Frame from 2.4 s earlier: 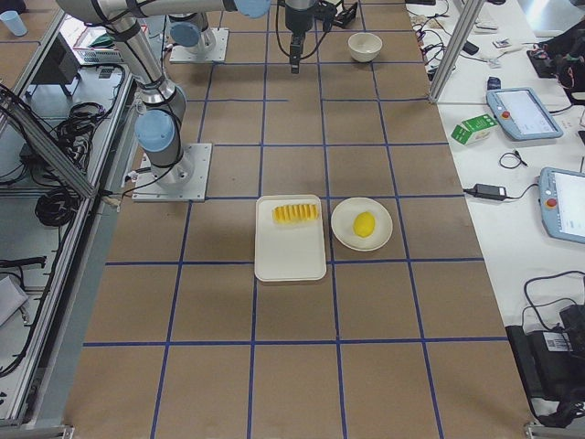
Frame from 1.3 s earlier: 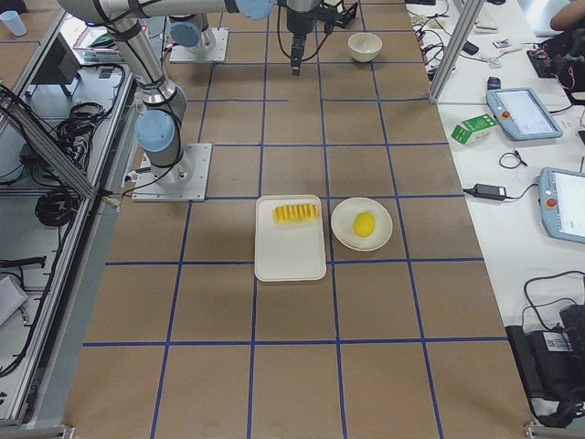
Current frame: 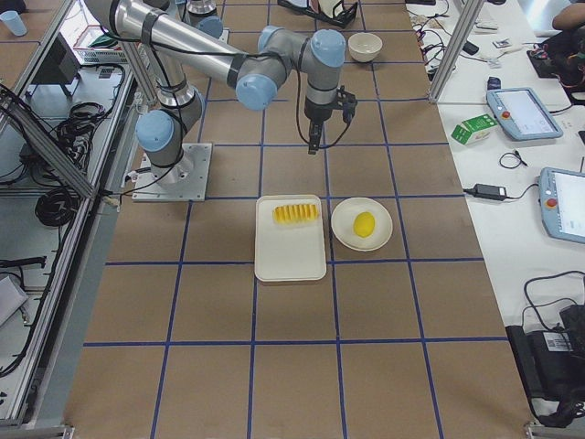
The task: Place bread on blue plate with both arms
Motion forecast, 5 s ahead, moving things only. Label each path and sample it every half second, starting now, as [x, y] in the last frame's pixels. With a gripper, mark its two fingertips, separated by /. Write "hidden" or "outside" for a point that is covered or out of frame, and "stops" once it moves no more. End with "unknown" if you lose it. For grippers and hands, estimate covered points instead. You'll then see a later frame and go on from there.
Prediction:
yellow ridged bread: [295, 213] [295, 213] [295, 213] [295, 213] [295, 213] [295, 213] [297, 198] [299, 182] [301, 168] [302, 156] [302, 153]
robot's right gripper: [314, 132]/[311, 153] [309, 166]/[309, 189] [309, 188]/[310, 211] [304, 197]/[305, 220] [300, 203]/[301, 225] [299, 210]/[299, 221] [300, 200]/[300, 206] [306, 176]/[306, 179] [308, 161]/[307, 165] [307, 157]/[307, 160] [307, 154]/[306, 157]

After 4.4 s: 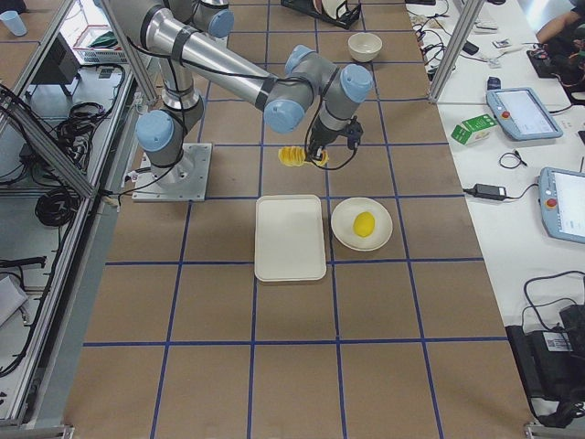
yellow ridged bread: [303, 156] [302, 153] [302, 151] [302, 149] [302, 149] [301, 148] [303, 136] [305, 118] [309, 94] [311, 80] [311, 85]
blue plate: hidden hidden hidden [299, 14] [304, 47] [309, 80] [310, 92] stops
robot's left gripper: outside outside outside outside [309, 42]/[309, 42] [306, 70]/[306, 70] [305, 71]/[309, 74] [317, 43]/[326, 49] [319, 5]/[325, 13] outside outside
robot's right gripper: [307, 157]/[307, 161] [307, 154]/[306, 158] [307, 152]/[306, 155] [307, 151]/[306, 154] [307, 150]/[306, 153] [305, 151]/[305, 154] [306, 148]/[306, 150] [310, 119]/[309, 121] [315, 87]/[315, 89] [314, 79]/[314, 81] [317, 86]/[317, 89]

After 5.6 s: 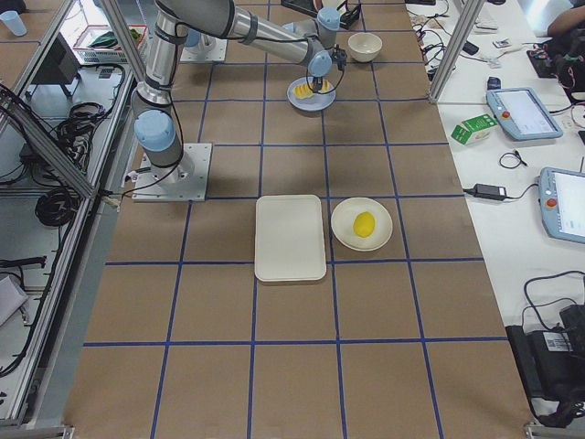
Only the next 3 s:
robot's right gripper: [315, 85]/[315, 91] [312, 78]/[313, 93] [315, 73]/[316, 89] [324, 70]/[321, 87] [327, 71]/[321, 90] [316, 69]/[312, 87] [314, 67]/[310, 86]

